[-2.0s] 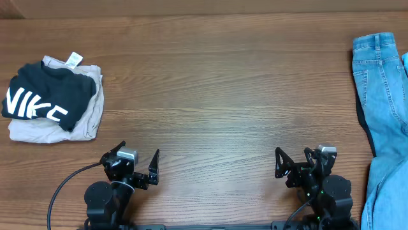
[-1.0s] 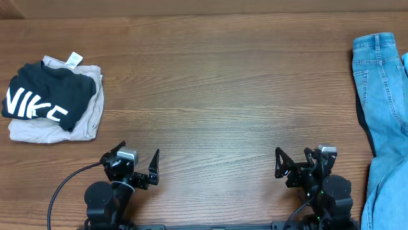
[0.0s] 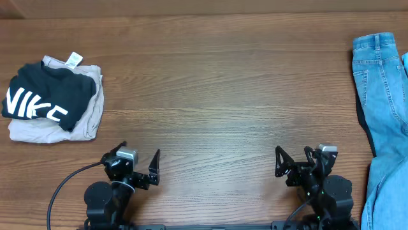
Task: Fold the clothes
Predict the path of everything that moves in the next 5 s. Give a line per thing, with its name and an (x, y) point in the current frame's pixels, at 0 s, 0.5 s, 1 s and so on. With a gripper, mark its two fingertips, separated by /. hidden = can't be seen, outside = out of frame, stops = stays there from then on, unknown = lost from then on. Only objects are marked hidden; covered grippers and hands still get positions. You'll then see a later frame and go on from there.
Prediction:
blue jeans: (386, 128) (386, 128) (386, 128) (386, 128) (386, 128) (386, 127) (385, 127) (384, 127) (384, 127) (382, 127) (337, 132)
robot's left gripper: (125, 143)/(157, 150) (133, 144)/(163, 151) (112, 109)/(147, 107) (120, 109)/(153, 108) (119, 110)/(152, 108) (119, 110)/(152, 109) (119, 107)/(152, 106) (119, 103)/(152, 102) (119, 102)/(152, 103) (118, 98)/(152, 101) (118, 98)/(152, 100)
robot's right gripper: (277, 147)/(304, 149) (265, 150)/(286, 146) (263, 114)/(287, 121) (343, 93)/(363, 120) outside (396, 110)/(403, 134) (357, 98)/(369, 118) (389, 88)/(397, 112) (405, 103)/outside (397, 127)/(397, 129) (265, 92)/(265, 92)

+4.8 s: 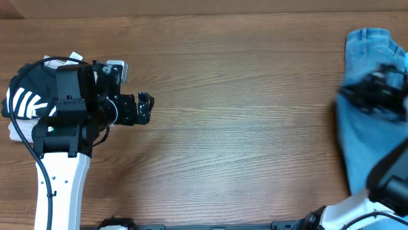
blue jeans: (375, 127) (280, 141) (279, 140) (277, 139) (277, 139) (277, 139) (277, 139) (260, 137) (214, 131) stops
black garment with white tag: hidden (380, 107) (380, 107) (384, 105) (389, 104) (390, 107) stops
robot's left gripper: (118, 98)/(152, 100) (118, 97)/(152, 100) (113, 97)/(147, 99) (113, 98)/(147, 100) (113, 100)/(148, 102) (123, 93)/(155, 95) (185, 80)/(210, 87) (179, 93)/(180, 93) (122, 92)/(122, 91) stops
robot's right gripper: (336, 89)/(336, 89) (207, 129)/(207, 129) (283, 87)/(290, 90) (347, 107)/(348, 110) outside (354, 74)/(359, 91) (284, 84)/(298, 94) (288, 94)/(304, 104) (288, 134)/(305, 146) (282, 139)/(295, 150) (293, 144)/(293, 144)

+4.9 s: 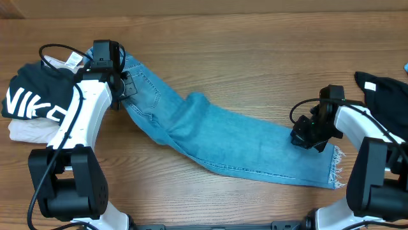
blue jeans: (214, 128) (213, 128) (212, 128) (213, 124) (213, 120) (213, 119) (213, 120) (213, 120) (214, 119) (219, 117) (223, 112)
robot's left gripper: (120, 92)/(121, 91) (119, 92)/(122, 92) (118, 93)/(122, 92) (117, 93)/(123, 91) (116, 93)/(123, 91) (114, 88)/(121, 87) (109, 68)/(121, 66) (108, 71)/(125, 68) stops
robot's right gripper: (293, 143)/(293, 143) (293, 123)/(310, 136) (300, 141)/(300, 141) (308, 136)/(324, 151) (319, 133)/(319, 133) (319, 109)/(320, 109) (317, 124)/(330, 137) (302, 147)/(314, 161) (301, 151)/(306, 158) (308, 114)/(308, 114) (345, 45)/(345, 45)

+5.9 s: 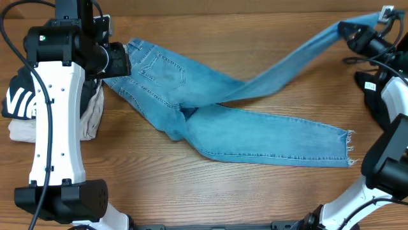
blue jeans: (228, 102) (228, 102) (233, 102) (233, 102) (233, 102) (233, 102) (232, 104) (231, 115) (240, 117) (257, 106) (268, 99)
robot's left gripper: (108, 70)/(131, 66) (108, 68)/(131, 64) (107, 68)/(133, 64) (109, 70)/(131, 67) (112, 75)/(134, 73) (105, 69)/(124, 68) (85, 87)/(109, 84) (84, 87)/(110, 84) (82, 85)/(112, 81) (124, 105)/(145, 103) (147, 111)/(173, 112)
robot's right gripper: (342, 19)/(342, 19) (332, 42)/(332, 42) (344, 88)/(350, 101) (273, 102)/(283, 110) (202, 140)/(216, 133) (197, 134)/(213, 121) (193, 132)/(212, 125) (197, 150)/(197, 150) (199, 143)/(199, 143) (222, 77)/(222, 77) (244, 65)/(244, 65)

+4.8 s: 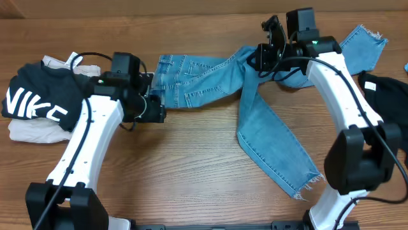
blue jeans: (268, 99) (268, 99) (259, 101) (236, 102) (241, 104) (242, 101) (242, 98) (200, 91) (202, 88) (215, 92) (217, 98)
robot's left gripper: (144, 115)/(165, 115) (147, 107)/(171, 108) (154, 93)/(154, 93) (117, 81)/(123, 80) (111, 110)/(134, 107) (144, 123)/(146, 122) (126, 93)/(127, 93) (76, 73)/(76, 73) (74, 79)/(75, 78) (70, 84)/(74, 82) (90, 84)/(98, 82)
robot's right gripper: (248, 63)/(248, 63) (243, 66)/(243, 66) (251, 78)/(251, 78) (250, 84)/(251, 84) (251, 72)/(252, 72) (248, 68)/(259, 72) (261, 103)/(287, 113) (259, 147)/(284, 157) (302, 125)/(302, 126) (380, 99)/(381, 99) (362, 97)/(362, 98)

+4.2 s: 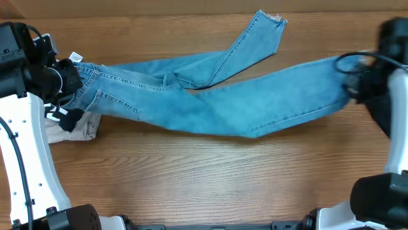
blue jeans: (214, 88) (216, 94) (218, 100) (220, 106) (214, 106) (208, 106) (207, 106) (207, 106) (214, 105) (205, 142) (221, 126)
robot's left gripper: (73, 82)/(74, 82) (70, 84)/(74, 83) (131, 86)/(142, 88) (107, 125)/(123, 123) (91, 174)/(119, 154) (97, 172)/(124, 153) (101, 168)/(130, 150) (69, 149)/(103, 124) (66, 149)/(101, 125) (63, 149)/(99, 126) (81, 148)/(118, 135)
robot's right gripper: (356, 96)/(356, 96) (377, 101)/(377, 101) (354, 94)/(354, 94) (353, 93)/(353, 93) (352, 89)/(356, 94) (315, 102)/(335, 122) (229, 129)/(247, 126) (166, 167)/(180, 140) (181, 143)/(182, 143) (169, 153)/(169, 153) (185, 87)/(185, 87)

